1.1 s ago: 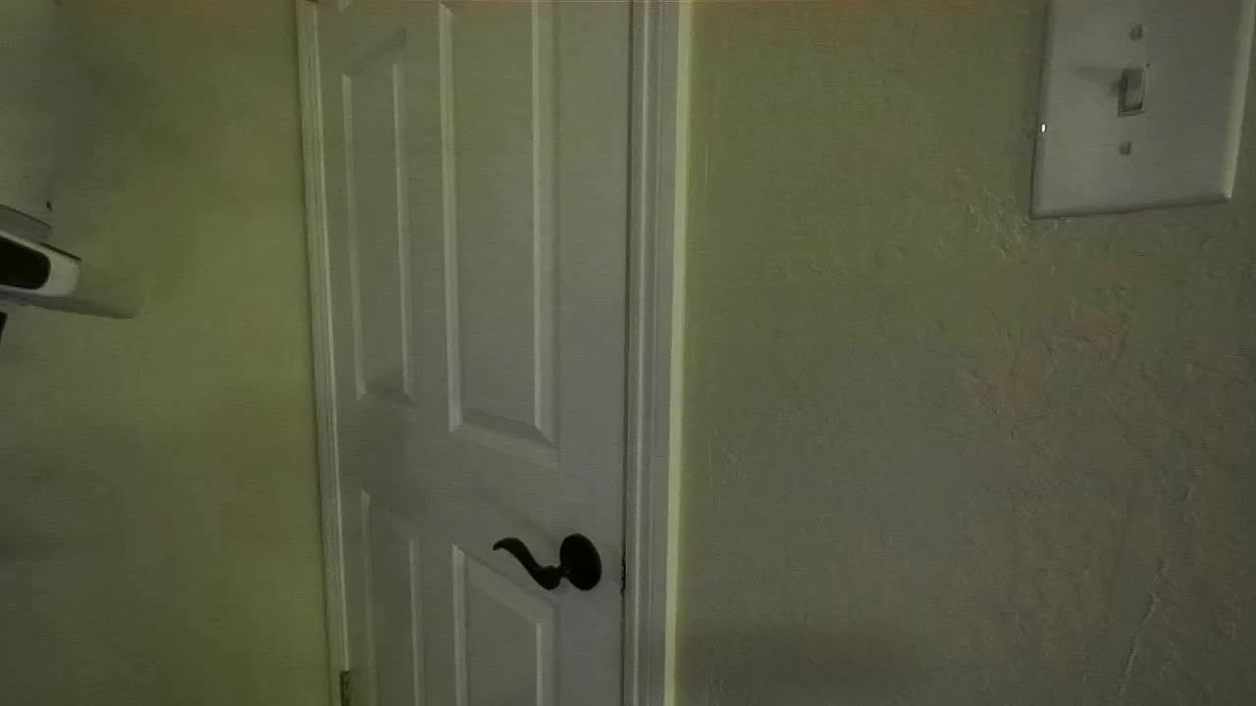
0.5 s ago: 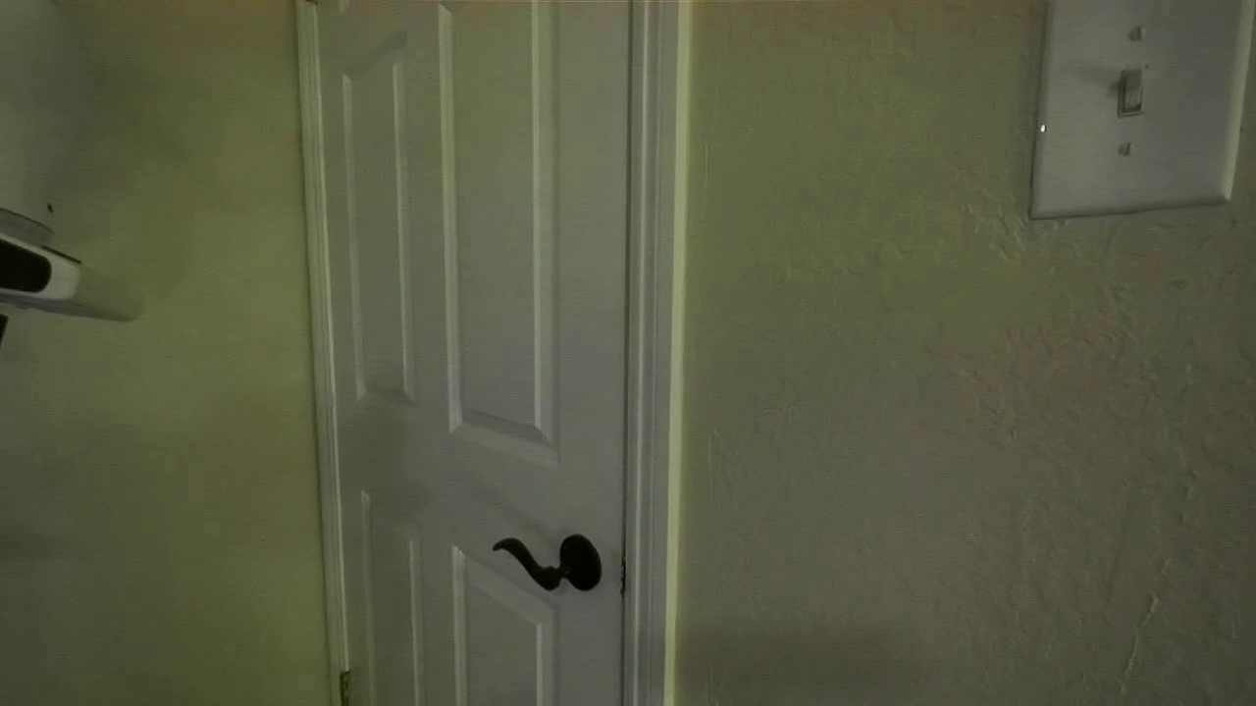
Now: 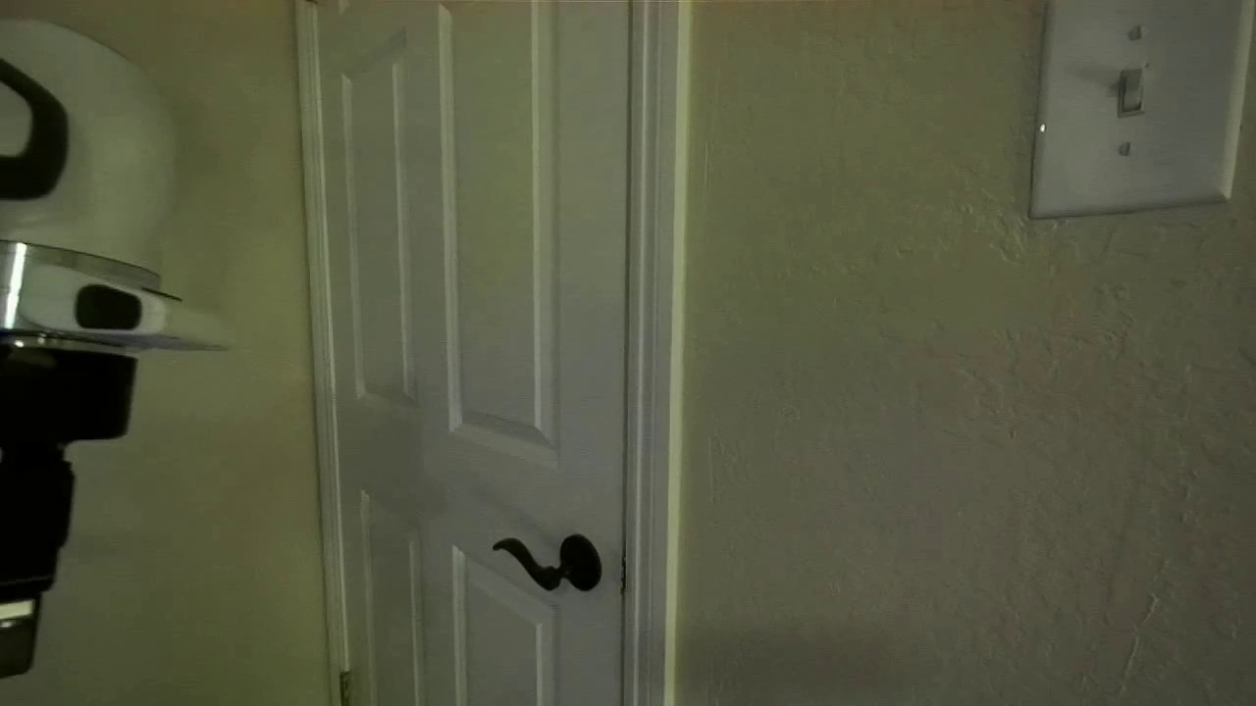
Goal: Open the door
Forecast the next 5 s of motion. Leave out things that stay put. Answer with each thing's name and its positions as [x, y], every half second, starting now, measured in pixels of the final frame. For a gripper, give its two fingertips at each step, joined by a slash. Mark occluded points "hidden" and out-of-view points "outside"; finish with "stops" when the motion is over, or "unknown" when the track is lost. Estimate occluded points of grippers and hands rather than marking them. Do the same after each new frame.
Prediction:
gripper: [5, 669]/[14, 622] [284, 641]/[297, 586] [426, 588]/[435, 540] [468, 560]/[486, 513] [490, 565]/[509, 517] [511, 576]/[525, 539] [514, 575]/[527, 540] [514, 570]/[523, 547] [514, 576]/[522, 552] [521, 614]/[526, 589] [495, 675]/[500, 648]

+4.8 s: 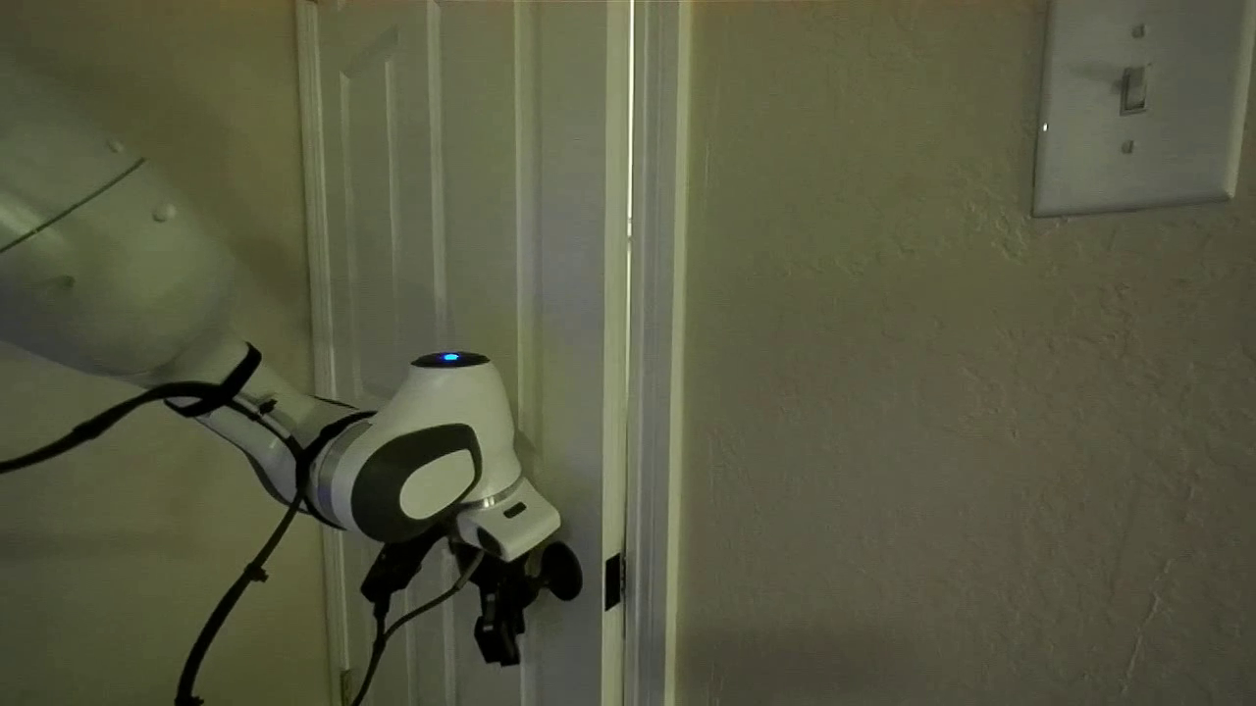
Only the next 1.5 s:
white panelled door with dark lever handle: [473, 353] [453, 353] [412, 355] [369, 356]
gripper: [513, 665]/[517, 637] [460, 671]/[463, 657] [381, 669]/[384, 657] [248, 656]/[252, 638]

